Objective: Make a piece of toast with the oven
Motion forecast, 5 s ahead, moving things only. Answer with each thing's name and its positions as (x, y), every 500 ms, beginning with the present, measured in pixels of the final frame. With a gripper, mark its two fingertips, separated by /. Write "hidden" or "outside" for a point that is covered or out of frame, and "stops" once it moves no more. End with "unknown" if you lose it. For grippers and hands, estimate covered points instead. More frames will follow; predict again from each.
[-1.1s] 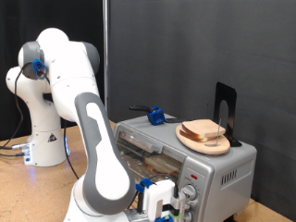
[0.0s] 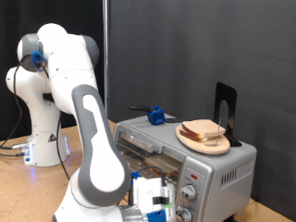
gripper: outside/(182, 212) outside/(177, 216) (176, 219)/(176, 206) outside/(177, 198) outside/(185, 202) outside/(186, 203) outside/(188, 206) (185, 220)/(186, 218) (186, 220)/(186, 216) stops

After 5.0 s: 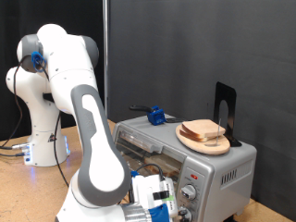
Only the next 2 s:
gripper: (186, 218)/(185, 214) (186, 218)/(185, 214) outside/(183, 204) (174, 220)/(168, 186) (144, 208)/(141, 173)

